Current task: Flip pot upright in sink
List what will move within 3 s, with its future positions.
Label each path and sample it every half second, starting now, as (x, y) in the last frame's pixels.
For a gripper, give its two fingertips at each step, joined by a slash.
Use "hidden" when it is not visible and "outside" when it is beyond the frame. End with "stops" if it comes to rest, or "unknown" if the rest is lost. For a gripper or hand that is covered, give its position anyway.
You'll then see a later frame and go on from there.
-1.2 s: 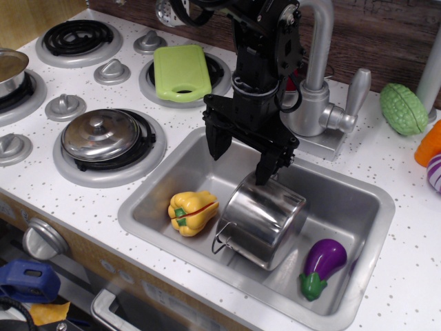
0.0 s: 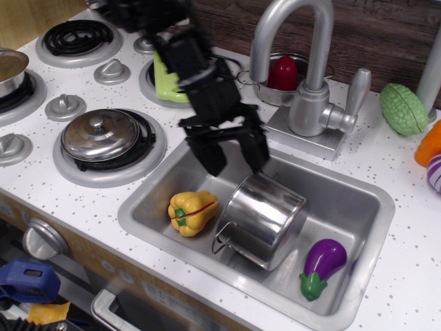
steel pot: (262, 221) (270, 224) (277, 228) (285, 231) (271, 232) (250, 214) (268, 237)
black robot gripper: (216, 174)/(258, 171) (231, 186)/(270, 184) (247, 198)/(282, 197) (262, 210)/(294, 210) (260, 221)/(300, 220) (269, 214)/(286, 218) (264, 223)/(296, 228)

